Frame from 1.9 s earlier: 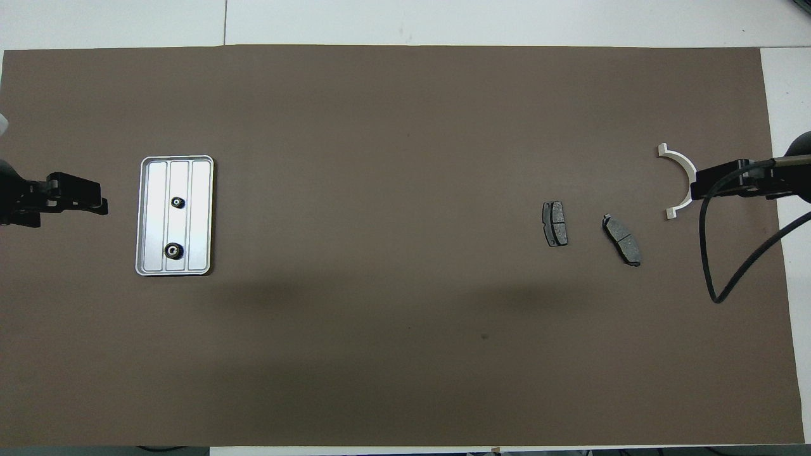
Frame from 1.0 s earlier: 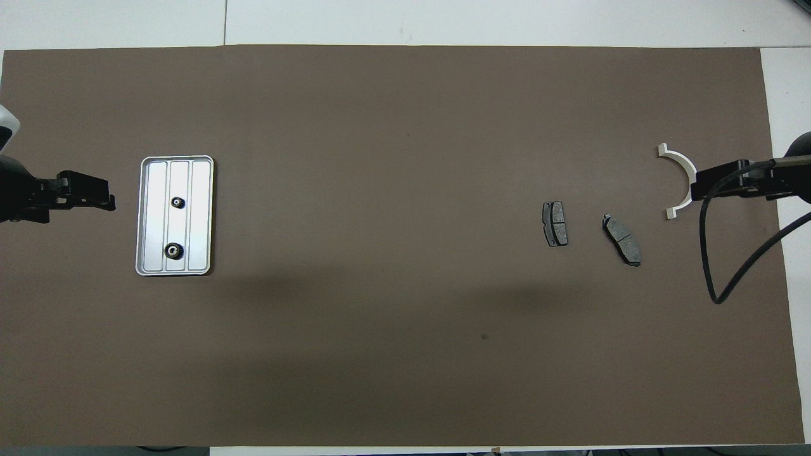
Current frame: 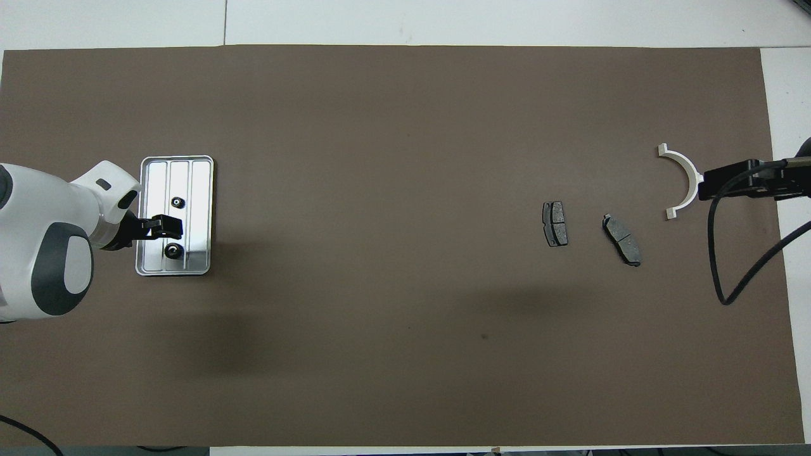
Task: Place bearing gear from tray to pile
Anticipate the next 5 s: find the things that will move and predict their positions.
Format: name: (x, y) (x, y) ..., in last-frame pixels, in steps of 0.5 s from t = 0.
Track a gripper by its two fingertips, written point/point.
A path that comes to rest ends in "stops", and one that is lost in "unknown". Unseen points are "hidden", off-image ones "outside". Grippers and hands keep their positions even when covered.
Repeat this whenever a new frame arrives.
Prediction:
larger black bearing gear: (174, 251) (174, 251) (174, 251) (174, 251) (174, 251) (188, 236) (215, 206) hidden hidden hidden (397, 219)
robot's left gripper: (174, 230)/(128, 238) (183, 244)/(145, 250) (189, 246)/(157, 251) (187, 246)/(159, 250) (186, 245)/(161, 250) (179, 235)/(162, 239) (267, 195)/(252, 204) (373, 199)/(359, 209) (402, 215)/(390, 225) (399, 207)/(380, 222) (307, 173)/(277, 207)
robot's right gripper: (776, 191)/(705, 191) (787, 190)/(714, 190) (779, 190)/(706, 191) (757, 194)/(684, 198) (756, 197)/(683, 202) (753, 197)/(680, 202) (753, 197)/(680, 202) (753, 198)/(680, 203) (752, 199)/(680, 204) (752, 200)/(680, 204) (724, 208)/(652, 208)

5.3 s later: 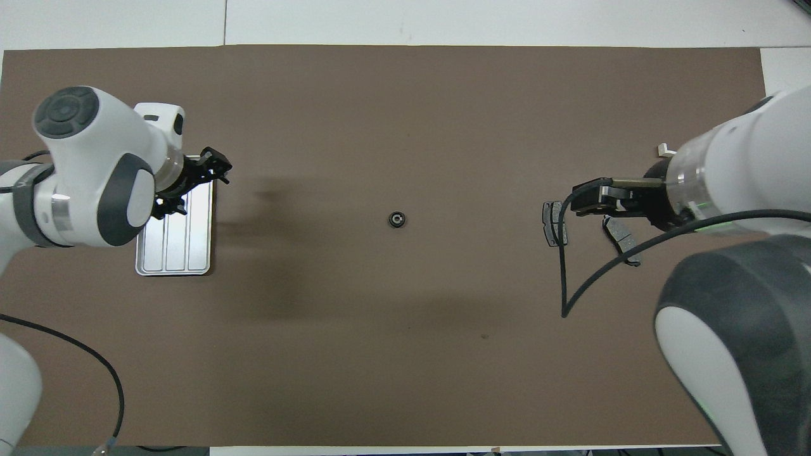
smaller black bearing gear: hidden (177, 203) (177, 203) (177, 203) (177, 203) (174, 201) (171, 199) (170, 197) (178, 194) (190, 190) (220, 187)
robot's left gripper: (220, 179)/(182, 207) (194, 191)/(151, 208) (188, 198)/(160, 207) (190, 197)/(164, 205) (186, 198)/(164, 205) (182, 199)/(171, 202) (174, 194)/(163, 198) (173, 197)/(162, 201) (183, 193)/(172, 198) (195, 186)/(184, 192) (212, 184)/(201, 190)
robot's right gripper: (647, 216)/(578, 207) (511, 231)/(456, 213) (431, 234)/(388, 214) (416, 217)/(376, 198) (420, 219)/(381, 201) (419, 224)/(381, 206) (419, 227)/(384, 211) (414, 226)/(385, 214) (406, 223)/(390, 216) (408, 221)/(394, 214) (460, 186)/(443, 181)

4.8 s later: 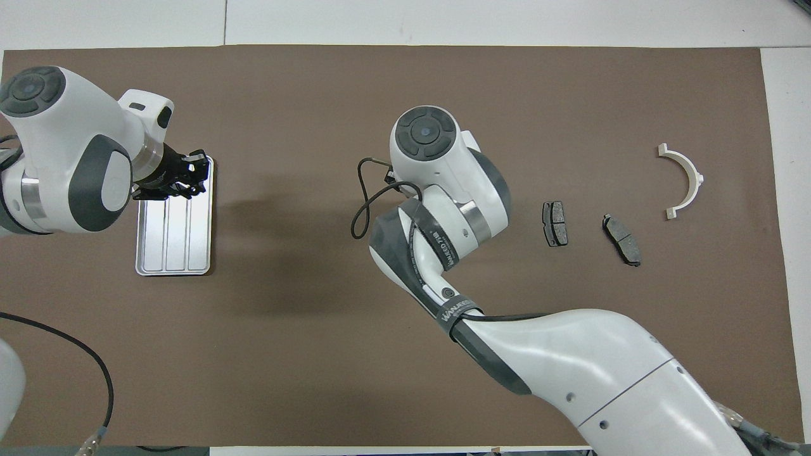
smaller black bearing gear: (194, 189) (270, 185) hidden hidden hidden (392, 212) (392, 212) (392, 212) (392, 212) hidden hidden
robot's left gripper: (199, 186)/(188, 192) (274, 179)/(263, 186) (384, 194)/(374, 201) (400, 207)/(391, 213) (399, 208)/(390, 214) (382, 193)/(359, 211) (204, 161)/(154, 195) (74, 215)/(6, 244) (86, 232)/(20, 254) (81, 230)/(15, 252) (86, 219)/(22, 237)
robot's right gripper: (434, 200)/(419, 194) (516, 168)/(497, 166) (589, 139)/(570, 141) (591, 143)/(573, 146) (586, 151)/(570, 152) (583, 153)/(567, 155) (590, 153)/(561, 156) (558, 171)/(508, 168) (477, 212)/(429, 199) (427, 238)/(383, 220) (419, 231)/(379, 214)

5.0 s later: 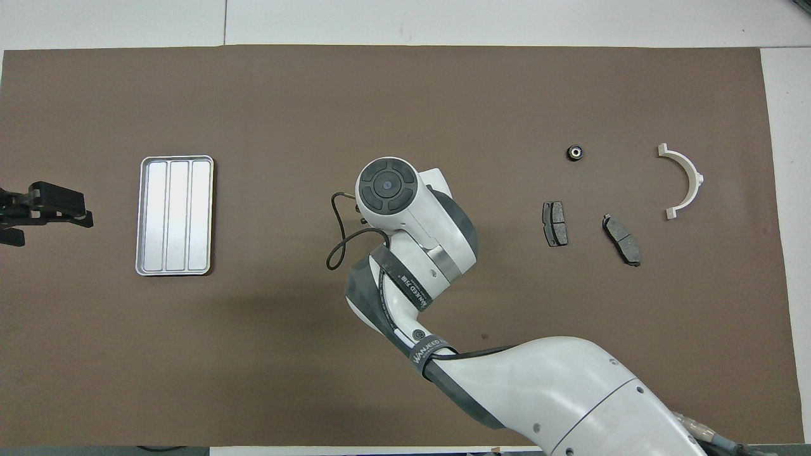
robot's left gripper: (85, 219)/(20, 237) (97, 220)/(34, 236) (107, 220)/(41, 233) (99, 218)/(32, 231) stops
robot's right gripper: (420, 231)/(379, 214) (419, 230)/(379, 213) (419, 224)/(380, 208) (415, 222)/(383, 208) (400, 216)/(383, 209) (397, 212)/(387, 208) (445, 182)/(434, 179) (561, 146)/(547, 147) (636, 126)/(622, 129) (625, 142)/(614, 144) (619, 149)/(609, 151)

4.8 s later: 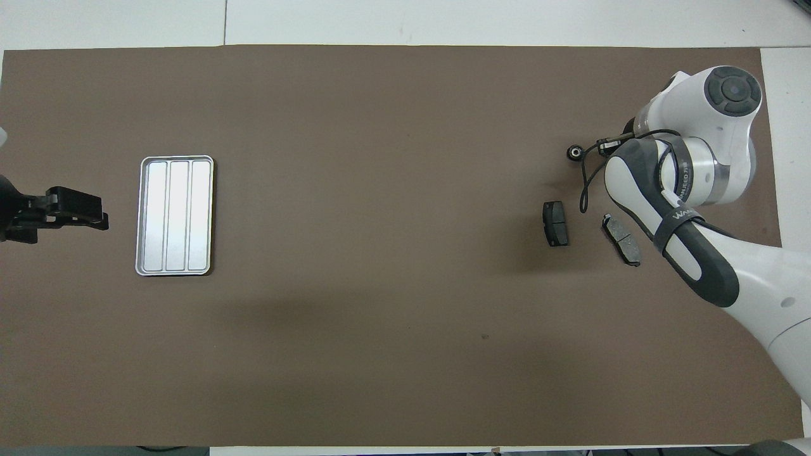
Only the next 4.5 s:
robot's right gripper: (619, 149)/(609, 151) (622, 149)/(608, 151) (650, 141)/(601, 151) (700, 143)/(638, 157) (740, 165)/(672, 176) (773, 175)/(700, 184) (763, 190)/(691, 189) (762, 189)/(691, 191) (764, 189)/(694, 190) (770, 189)/(699, 190)

